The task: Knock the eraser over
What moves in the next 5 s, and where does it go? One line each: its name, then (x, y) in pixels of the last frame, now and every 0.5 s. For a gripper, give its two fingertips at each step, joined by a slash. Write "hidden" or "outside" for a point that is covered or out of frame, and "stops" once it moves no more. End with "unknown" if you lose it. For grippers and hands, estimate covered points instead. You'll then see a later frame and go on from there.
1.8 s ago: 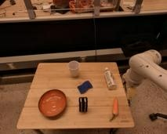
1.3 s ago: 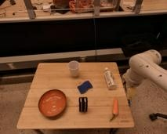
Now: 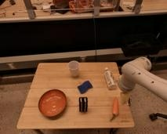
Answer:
robot's right gripper: (122, 101)/(115, 83) (118, 103)/(110, 85) (115, 104)/(107, 87) (112, 105)/(103, 88) (109, 106)/(100, 89) (106, 106)/(97, 89) (103, 107)/(93, 90) (99, 107)/(88, 91) (95, 108)/(85, 91) (92, 108)/(81, 92) (89, 109)/(78, 92)

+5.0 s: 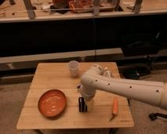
black and white striped eraser: (83, 105) (83, 105) (83, 105) (83, 105) (83, 105) (84, 106) (84, 108) (85, 109) (85, 110) (86, 111) (86, 112)
robot's right gripper: (89, 109)/(78, 92) (87, 108)/(76, 93) (85, 109)/(75, 93) (83, 107)/(76, 96) (82, 105)/(78, 98) (80, 102)/(79, 101) (80, 102)/(79, 101) (81, 103)/(80, 102) (81, 104)/(80, 103) (82, 105)/(81, 104) (82, 106)/(81, 105)

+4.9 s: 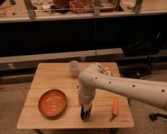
black and white striped eraser: (86, 112) (86, 113) (86, 113) (86, 114) (86, 115) (86, 116) (86, 117) (85, 118) (85, 119) (85, 119) (85, 120)
robot's right gripper: (82, 106)/(81, 105) (82, 107)/(81, 106) (82, 107)/(81, 106) (82, 108)/(81, 107) (82, 109)/(81, 108) (82, 110)/(81, 109) (81, 111)/(81, 110) (81, 112)/(81, 110) (81, 112)/(80, 111) (81, 113)/(80, 112) (81, 115)/(79, 112)

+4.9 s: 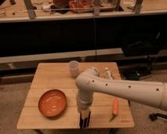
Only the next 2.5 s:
black and white striped eraser: (85, 120) (85, 121) (84, 122) (83, 122) (83, 123) (82, 123)
robot's right gripper: (81, 114)/(80, 112) (80, 114)/(79, 113) (81, 117)/(78, 112) (79, 116)/(78, 114) (80, 120)/(76, 112) (81, 124)/(73, 109)

